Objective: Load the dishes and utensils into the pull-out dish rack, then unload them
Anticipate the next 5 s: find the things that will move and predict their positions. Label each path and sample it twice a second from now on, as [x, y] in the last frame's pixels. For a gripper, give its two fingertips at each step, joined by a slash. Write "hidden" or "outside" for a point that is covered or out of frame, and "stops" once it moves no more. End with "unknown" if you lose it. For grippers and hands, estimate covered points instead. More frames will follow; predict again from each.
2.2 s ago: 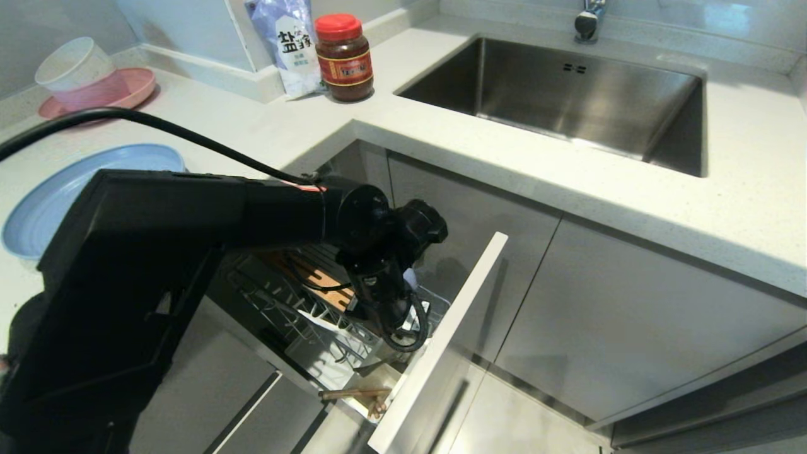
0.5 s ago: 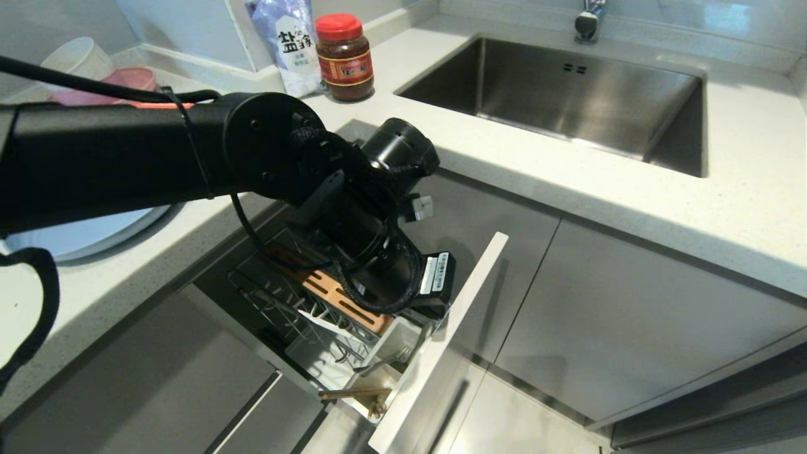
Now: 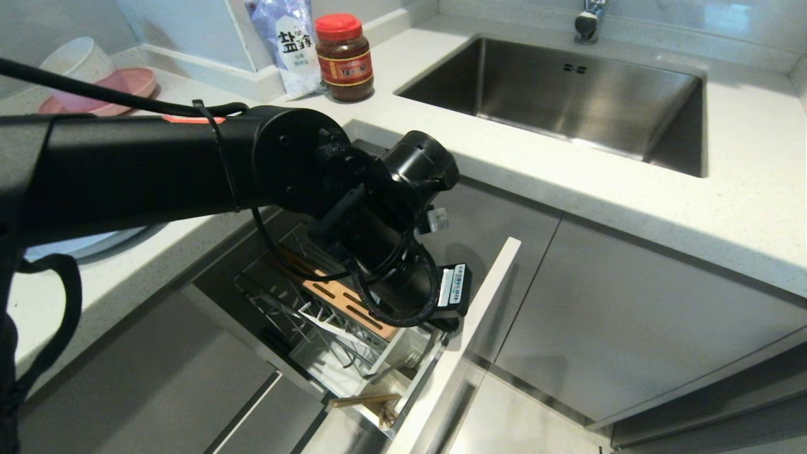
robot's left gripper: [457, 328]/[459, 328] [467, 336]/[468, 336] [467, 338]/[469, 338] [439, 304]/[440, 304] [383, 240]/[384, 240] [289, 176]/[291, 176] [168, 152]/[199, 148] [85, 156]/[168, 149] [90, 174]/[185, 166] [121, 180]/[212, 172] [130, 185]/[219, 177]

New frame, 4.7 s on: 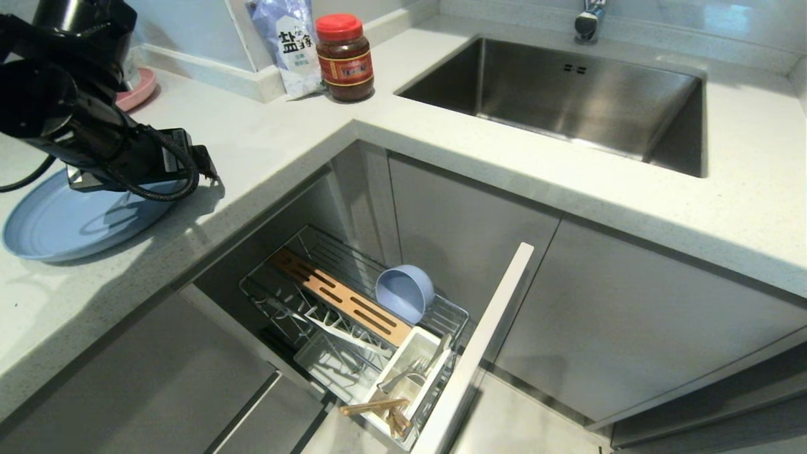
blue plate: [95, 202] [95, 202] [88, 203] [79, 204] [68, 202] [54, 175] [145, 154] [229, 190] [312, 226] [374, 268] [385, 308]
robot's left gripper: [128, 183]/[217, 176] [134, 185]/[218, 179] [164, 184]/[190, 182] [172, 182]/[178, 181] [137, 146]/[140, 146] [61, 65]/[63, 64] [146, 42]/[147, 40] [234, 33]/[235, 30] [342, 122]/[344, 120] [391, 175]/[393, 173] [377, 249]/[378, 248]

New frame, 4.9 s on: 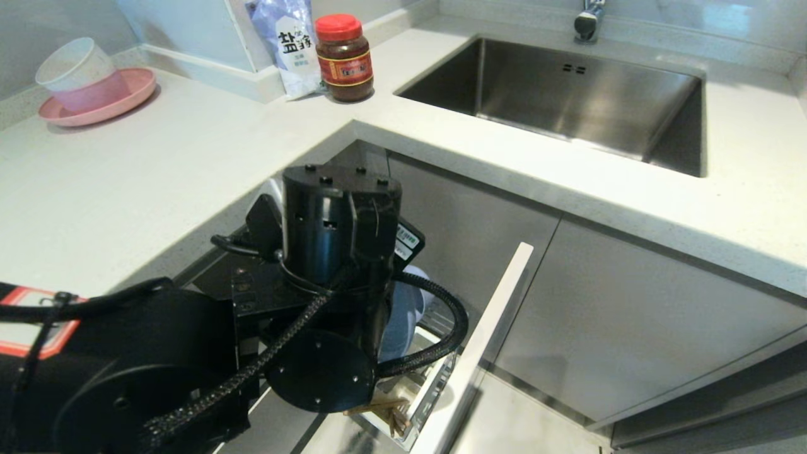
blue plate: [387, 308] [379, 310] [372, 313] [364, 315] [362, 313] [360, 310] [354, 306] [357, 310] [357, 314] stops
robot's left gripper: [383, 232]/[385, 231] [369, 250]/[370, 248] [350, 248]/[351, 247] [351, 256]/[352, 255] [355, 263]/[355, 262] [351, 251]/[351, 249] [351, 242]/[352, 241] [352, 250]/[352, 249] [351, 257]/[352, 256] [349, 261]/[349, 259] [348, 268]/[349, 267]

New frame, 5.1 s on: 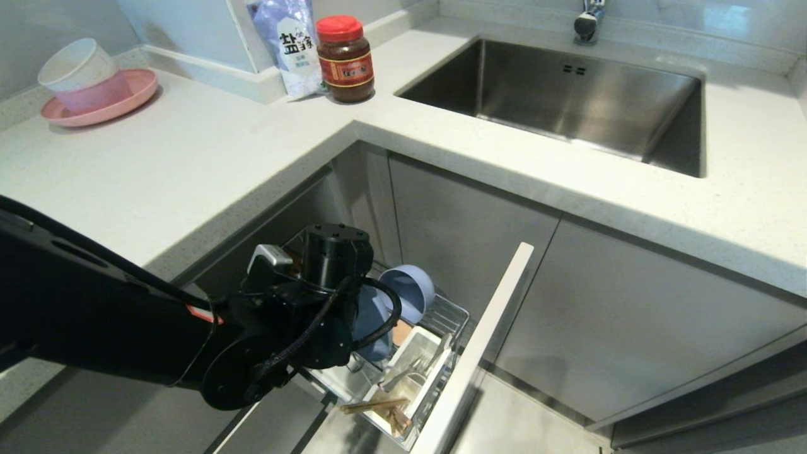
blue plate: [354, 318] [351, 324] [346, 330] stops
robot's left gripper: [349, 268]/[350, 267] [345, 283]/[358, 260] [337, 291]/[361, 248] [327, 292]/[361, 240] [320, 278]/[349, 237] [306, 211]/[307, 210] [190, 111]/[191, 110] outside outside outside outside

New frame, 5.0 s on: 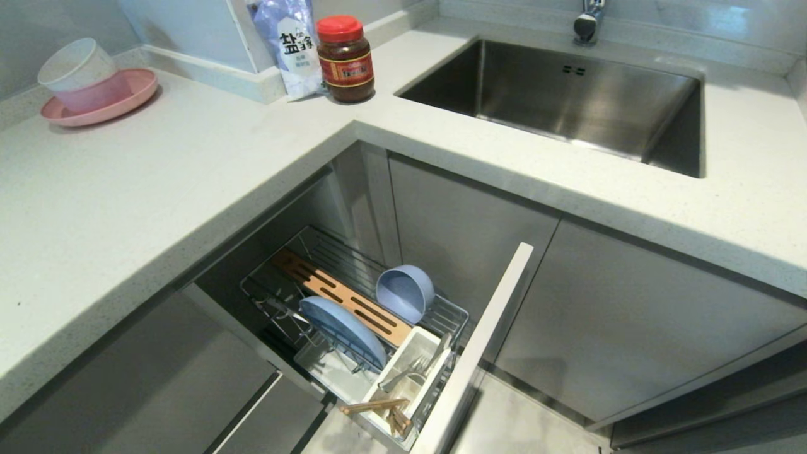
robot's left gripper: outside outside outside outside outside outside outside [279, 160]/[280, 160] [319, 261]/[320, 261] [328, 298]/[329, 297] [322, 321]/[344, 310]

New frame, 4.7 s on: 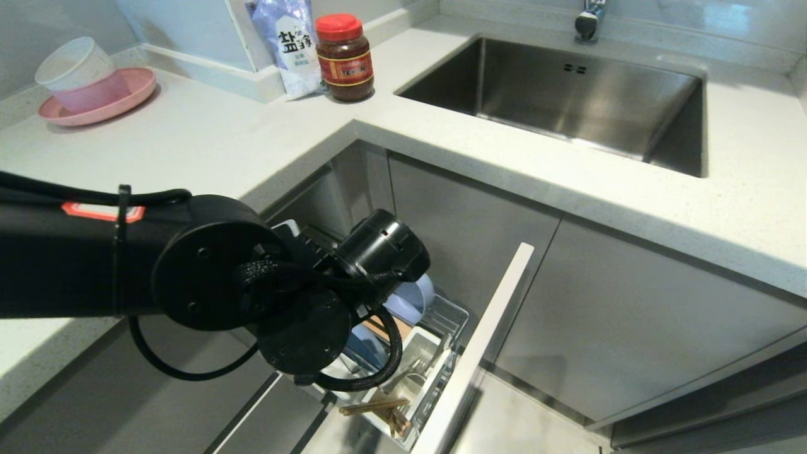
blue plate: [343, 333] [343, 333] [343, 333] [343, 333] [343, 333] [343, 333] [343, 335] [339, 327] [325, 314] [307, 306] [282, 310]
robot's left gripper: [331, 310]/[333, 310] [311, 328]/[350, 305] [307, 346]/[362, 312] [309, 354]/[365, 316] [316, 355]/[372, 316] [330, 346]/[360, 325] [342, 338]/[353, 331] [338, 327]/[349, 320] [330, 307]/[340, 300] [326, 281]/[327, 280] [318, 251]/[319, 250]

